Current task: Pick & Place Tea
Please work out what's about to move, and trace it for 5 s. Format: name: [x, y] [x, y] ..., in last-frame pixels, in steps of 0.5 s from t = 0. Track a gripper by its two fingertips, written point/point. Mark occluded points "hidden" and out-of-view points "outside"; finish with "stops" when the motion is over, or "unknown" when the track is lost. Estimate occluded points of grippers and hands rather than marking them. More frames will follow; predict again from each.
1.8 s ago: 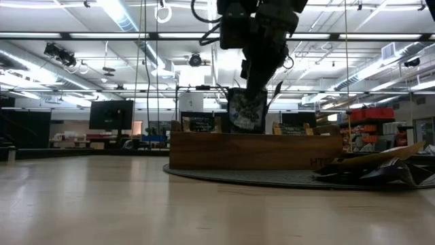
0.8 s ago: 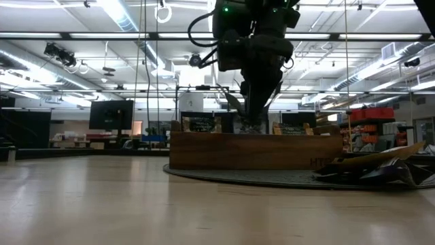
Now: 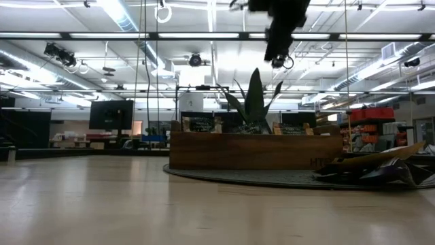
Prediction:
orange tea packet: [374, 159] [374, 159] [374, 159] [374, 159] [374, 159] [374, 159] [374, 159] [375, 156] [381, 160] [368, 127] [322, 68]
dark purple tea packet: [383, 174] [383, 174] [383, 174] [383, 174] [383, 174] [383, 174] [383, 174] [381, 173] [393, 174] [395, 177] [394, 178]
robot's left gripper: outside outside outside [158, 25]/[161, 24] [141, 33]/[143, 33] [141, 31]/[143, 31] [143, 30]/[146, 30] [145, 30]/[148, 30] [149, 33]/[151, 33] [150, 32]/[153, 32] [166, 27]/[170, 25]
robot's right gripper: [269, 50]/[267, 60] [307, 25]/[308, 34] [362, 68]/[362, 79] [396, 94]/[412, 116] [370, 125]/[408, 154] [355, 132]/[391, 159] [355, 147]/[392, 175] [365, 164]/[389, 181] [369, 171]/[369, 172] [349, 127]/[350, 127] [317, 72]/[317, 72]

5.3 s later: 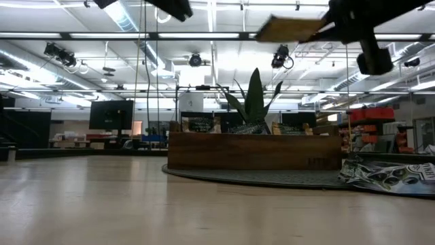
orange tea packet: [291, 30] [274, 1] [273, 0] hidden hidden hidden hidden hidden hidden [223, 0] [212, 2]
robot's left gripper: [185, 21]/[190, 17] [232, 4]/outside outside outside outside outside outside outside outside outside outside
robot's right gripper: [298, 41]/[298, 41] [287, 9]/[287, 9] outside outside outside outside outside outside outside outside outside

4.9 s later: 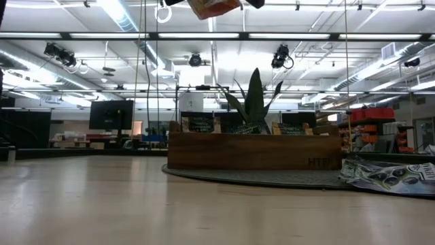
orange tea packet: [213, 1] [211, 3] [217, 6] [234, 9] [265, 29] [283, 56] [289, 81] [295, 106] [296, 123] [300, 139] [298, 144]
robot's left gripper: outside [191, 1]/[191, 1] [191, 3]/[191, 3] [187, 10]/[187, 4] outside outside outside outside outside outside outside
robot's right gripper: outside outside outside outside [271, 12]/[271, 12] [301, 69]/[301, 69] [306, 90]/[306, 90] [303, 99]/[303, 99] [302, 118]/[302, 118] [301, 115]/[298, 118] [293, 64]/[286, 76]

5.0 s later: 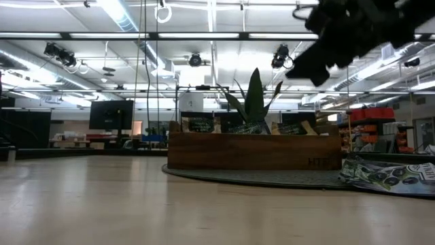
dark purple tea packet: [394, 178] [394, 178] [394, 178] [394, 178] [394, 178] [394, 178] [394, 178] [394, 178] [394, 178] [392, 176] [387, 171]
robot's right gripper: [293, 64]/[286, 76] [367, 39]/[361, 60] outside/[433, 133] outside outside/[420, 103] [412, 82]/[367, 109] [412, 123]/[370, 134] [427, 108]/[390, 135] [424, 131]/[387, 141] [431, 190]/[392, 180] [416, 186]/[401, 183]

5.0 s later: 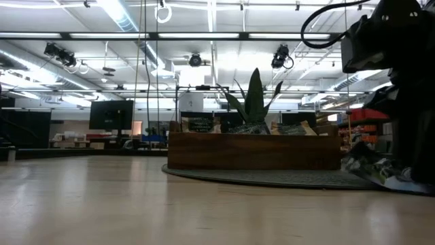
dark purple tea packet: [387, 171] [339, 100] [309, 58] hidden hidden hidden hidden hidden hidden hidden hidden
robot's right gripper: [416, 186]/[401, 183] [397, 134]/[396, 134] [280, 39]/[280, 39] outside outside outside outside outside outside outside outside

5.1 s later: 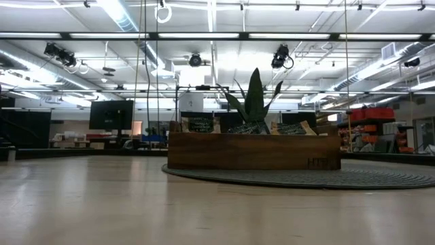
dark purple tea packet: hidden hidden hidden [228, 50] [241, 95] [249, 110] [254, 124] [256, 127] stops
robot's right gripper: outside outside outside [223, 46]/[223, 46] [230, 89]/[230, 89] [242, 97]/[242, 97] [248, 111]/[248, 111] [249, 111]/[249, 111] [252, 122]/[252, 124] [247, 86]/[247, 93] [309, 96]/[319, 99]

